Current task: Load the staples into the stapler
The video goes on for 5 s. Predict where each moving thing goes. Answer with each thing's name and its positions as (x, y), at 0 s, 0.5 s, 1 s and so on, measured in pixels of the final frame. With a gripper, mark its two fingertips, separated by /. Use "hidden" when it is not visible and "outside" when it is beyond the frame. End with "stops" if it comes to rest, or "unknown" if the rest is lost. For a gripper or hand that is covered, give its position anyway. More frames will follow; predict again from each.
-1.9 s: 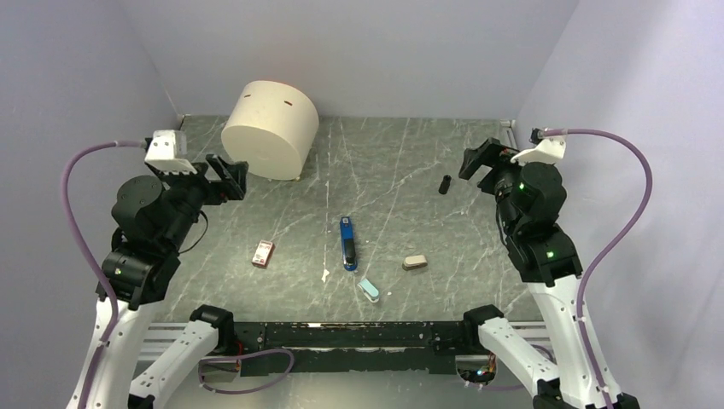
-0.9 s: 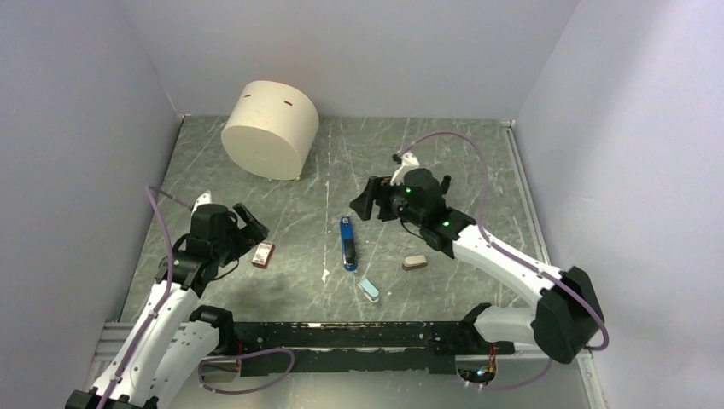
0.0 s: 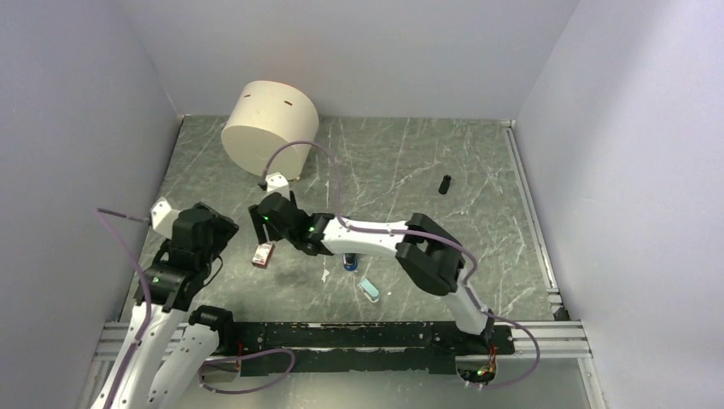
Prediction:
red and white staple box: (262, 253) (263, 254) (268, 259) (275, 266) hidden hidden hidden hidden hidden (297, 253) (296, 254)
robot's left gripper: (209, 244)/(229, 220) (185, 245)/(206, 218) (186, 245)/(207, 218) (199, 245)/(223, 219) (179, 233)/(203, 205) (172, 233)/(198, 205) (176, 233)/(202, 205) (184, 232)/(211, 206) (217, 219)/(243, 198) (242, 226)/(260, 211) (274, 251)/(285, 241)
robot's right gripper: (258, 228)/(280, 220) (249, 240)/(270, 229) (272, 245)/(285, 237) (282, 255)/(298, 242) (270, 275)/(283, 252) (271, 284)/(277, 262) (270, 277)/(278, 257) (266, 272)/(274, 256) (288, 258)/(293, 247) (295, 256)/(300, 244) (294, 259)/(298, 247)

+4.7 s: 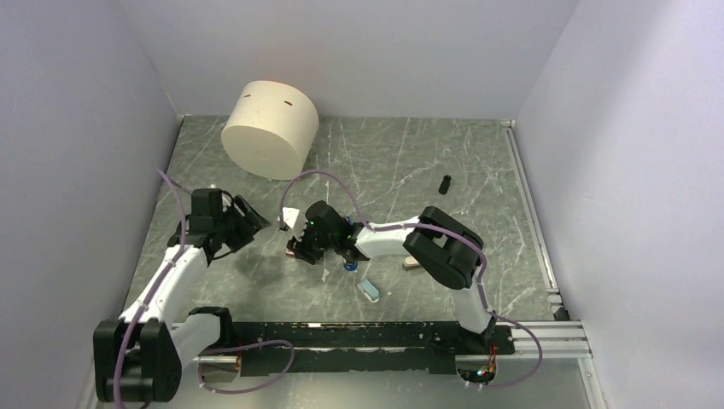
robot's left gripper: (253, 239)/(268, 224) (280, 251)/(287, 244) (284, 252)/(288, 248) (284, 255)/(288, 251) (282, 255)/(287, 250) (282, 255)/(287, 251) (282, 255)/(287, 250) (283, 255)/(287, 251) (285, 256)/(289, 251) (284, 256)/(288, 251) (277, 256)/(286, 247)
robot's right gripper: (295, 256)/(299, 245) (294, 260)/(297, 248) (292, 261)/(294, 249) (290, 261)/(292, 248) (291, 243)/(301, 230) (295, 251)/(313, 238) (298, 264)/(303, 242) (298, 263)/(300, 249) (296, 262)/(298, 250) (295, 264)/(297, 245) (289, 229)/(306, 213)

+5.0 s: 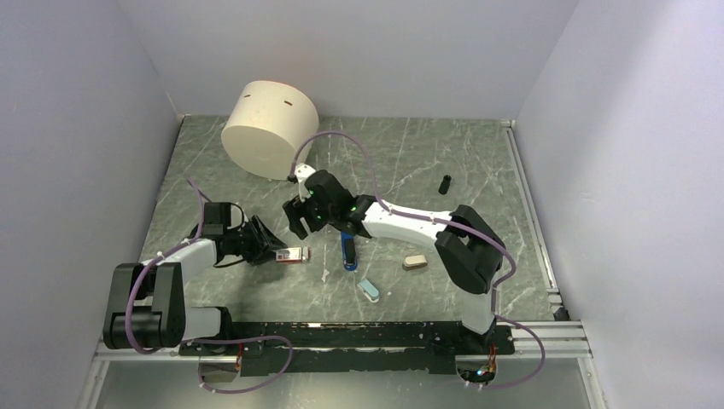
red and white staple box: (290, 255) (290, 255) (290, 255) (290, 255) (291, 254) (289, 253) (277, 248) (263, 241) stops
grey tray of staples: (296, 254) (296, 254) (296, 254) (296, 254) (296, 253) (296, 252) (295, 243) (299, 233) stops
robot's left gripper: (277, 256)/(286, 247) (278, 256)/(284, 250) (278, 256)/(282, 252) (276, 253)/(278, 251) (276, 253)/(279, 250) (279, 254)/(280, 253) (266, 248)/(267, 248) (250, 244)/(251, 243) (241, 247)/(248, 238) (219, 220)/(240, 202) (268, 211)/(288, 207)
robot's right gripper: (290, 229)/(309, 215) (296, 247)/(312, 240) (308, 249)/(315, 246) (312, 247)/(312, 247) (310, 244)/(310, 244) (309, 244)/(309, 244) (311, 236)/(311, 236) (312, 222)/(312, 222) (314, 213)/(319, 212) (320, 200)/(337, 195) (342, 230)/(367, 224)

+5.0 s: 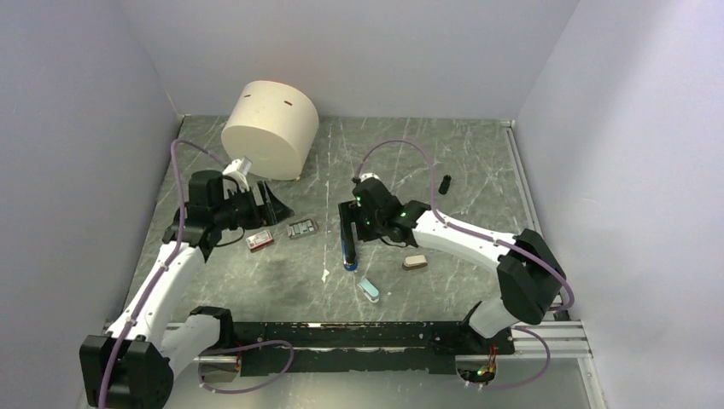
large blue and black stapler: (348, 243) (348, 243) (350, 244) (356, 240) (359, 236) (359, 234) (361, 232) (363, 226) (365, 221) (367, 217) (372, 219)
robot's left gripper: (272, 217)/(292, 213) (278, 232)/(299, 228) (279, 240)/(300, 234) (312, 257)/(326, 253) (341, 257)/(352, 255) (352, 256)/(357, 255) (353, 253)/(354, 253) (352, 255)/(353, 255) (354, 257)/(354, 257) (354, 258)/(355, 258) (359, 260)/(359, 260)
robot's right gripper: (343, 236)/(367, 230) (345, 250)/(361, 246) (345, 254)/(355, 252) (350, 252)/(358, 252) (358, 242)/(365, 243) (358, 240)/(365, 242) (367, 236)/(374, 238) (379, 213)/(386, 216) (384, 193)/(391, 196) (383, 179)/(390, 183) (385, 179)/(396, 185)

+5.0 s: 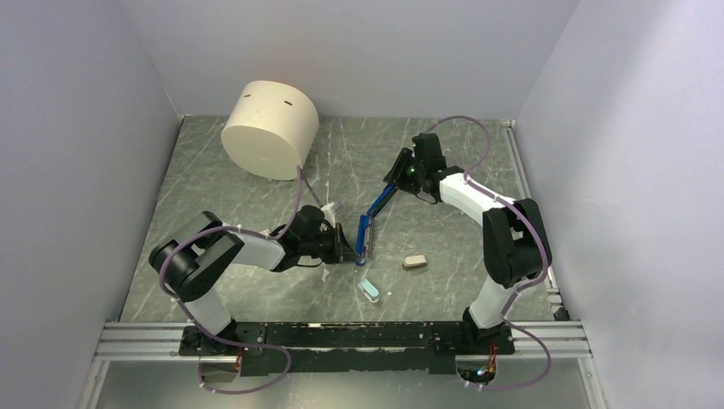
large blue and black stapler: (372, 219) (373, 219) (374, 220) (376, 220) (377, 220) (377, 220) (376, 220) (370, 218) (363, 214) (353, 202) (350, 186)
robot's left gripper: (358, 260)/(359, 260) (353, 260)/(358, 259) (350, 257)/(353, 256) (348, 257)/(356, 254) (343, 254)/(348, 253) (343, 254)/(348, 252) (326, 255)/(336, 252) (298, 234)/(321, 231) (284, 236)/(311, 230) stops
robot's right gripper: (385, 180)/(395, 185) (380, 180)/(391, 186) (378, 176)/(392, 182) (383, 165)/(401, 173) (386, 169)/(405, 175) (375, 193)/(396, 197) (358, 224)/(380, 227) (353, 236)/(373, 239) (350, 235)/(363, 236) (346, 224)/(357, 223) (342, 210)/(357, 207)

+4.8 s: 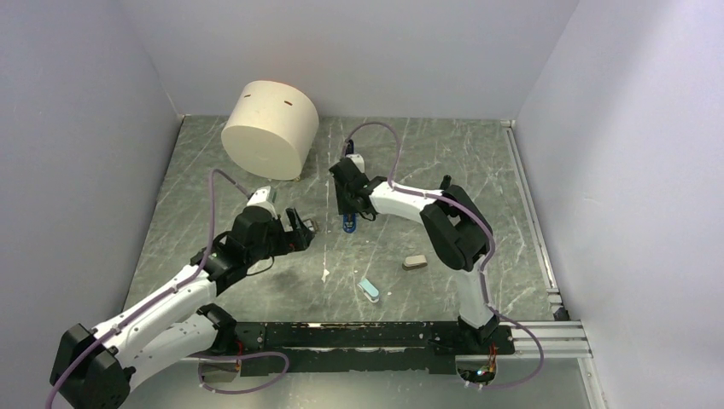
small light blue stapler: (369, 290) (369, 290) (369, 290) (369, 290) (369, 290) (368, 290) (357, 279) (351, 267) stops
robot's left gripper: (284, 239)/(312, 234) (284, 238)/(312, 233) (285, 231)/(311, 230) (288, 237)/(314, 233) (280, 241)/(307, 235) (284, 248)/(310, 243) (305, 266)/(322, 263) (329, 274)/(342, 271) (339, 276)/(346, 273) (345, 275)/(346, 274) (345, 275)/(345, 275)
robot's right gripper: (344, 209)/(355, 207) (341, 205)/(362, 202) (363, 245)/(384, 239) (366, 269)/(384, 261) (360, 284)/(378, 275) (367, 296)/(375, 292) (357, 281)/(363, 280) (352, 267)/(358, 269) (349, 265)/(354, 267) (349, 267)/(354, 270) (356, 264)/(361, 266)

